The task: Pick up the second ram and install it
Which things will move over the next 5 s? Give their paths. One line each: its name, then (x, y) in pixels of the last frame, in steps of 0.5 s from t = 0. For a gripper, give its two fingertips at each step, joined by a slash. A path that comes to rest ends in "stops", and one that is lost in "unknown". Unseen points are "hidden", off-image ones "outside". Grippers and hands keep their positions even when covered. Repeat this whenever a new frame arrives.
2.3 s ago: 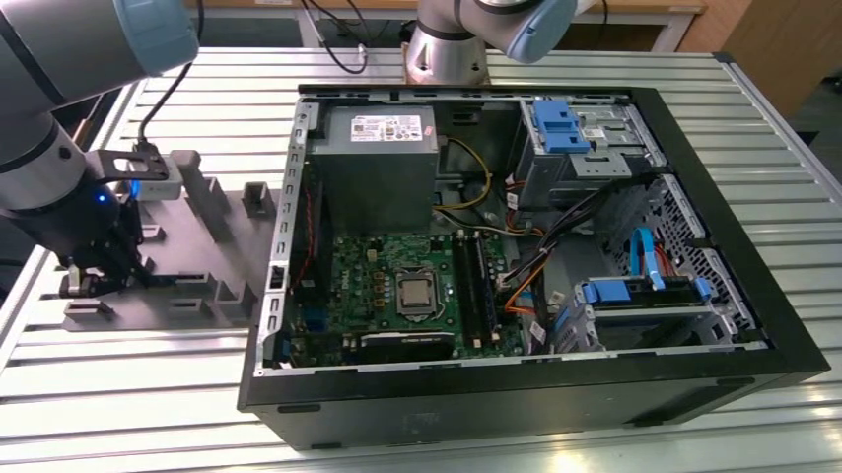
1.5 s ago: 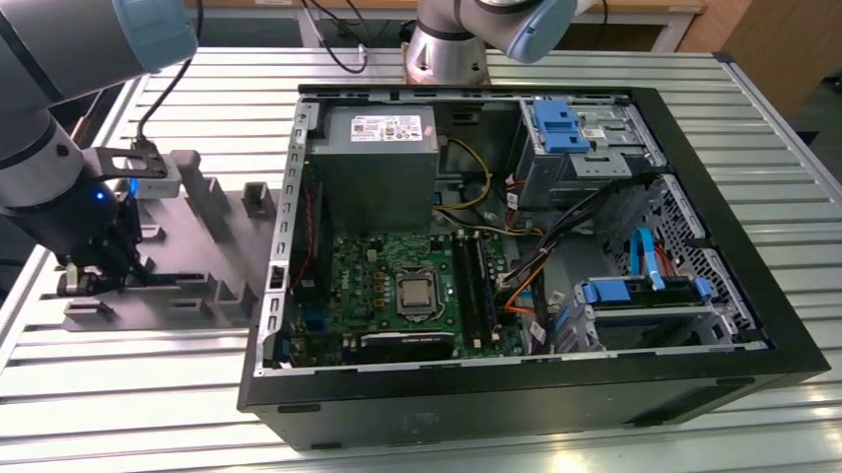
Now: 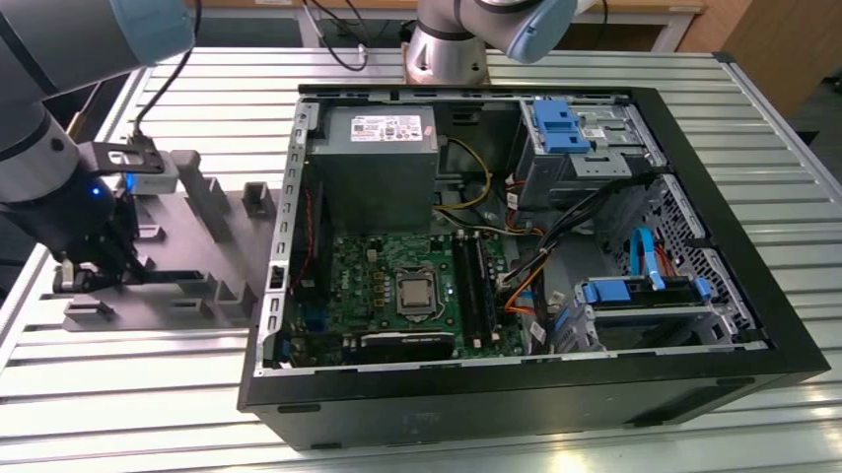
RAM stick: (145, 277) (144, 276) (143, 274) (142, 273) (141, 273) (140, 272) (139, 270) (137, 268) stops
gripper: (137, 279)/(136, 282) (135, 278)/(134, 280) (134, 276)/(133, 279) (133, 275)/(132, 278) (133, 275)/(132, 278) (131, 273)/(130, 276) (130, 272)/(129, 275) (128, 270)/(127, 273) (127, 268)/(125, 271) stops

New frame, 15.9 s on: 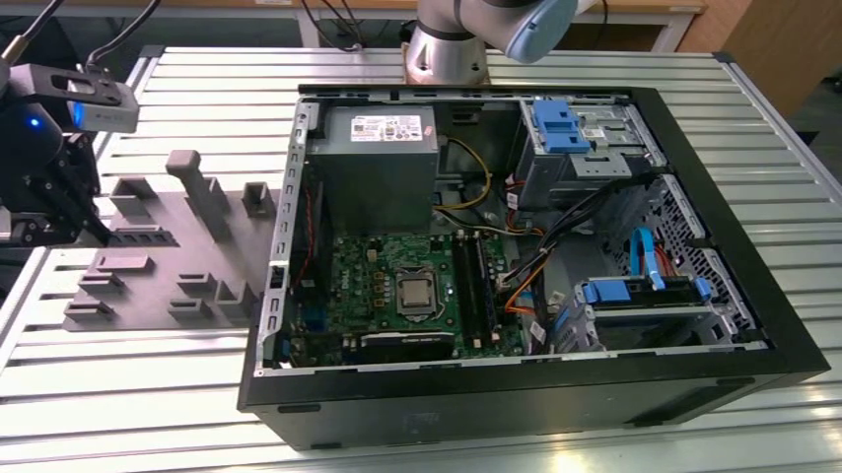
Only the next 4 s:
RAM stick: (111, 239) (111, 239) (110, 238) (107, 236) (105, 233) (102, 230) stops
gripper: (99, 242)/(98, 245) (99, 242)/(97, 245) (99, 242)/(97, 245) (95, 239)/(94, 242) (93, 236)/(91, 239) (90, 233)/(88, 236) stops

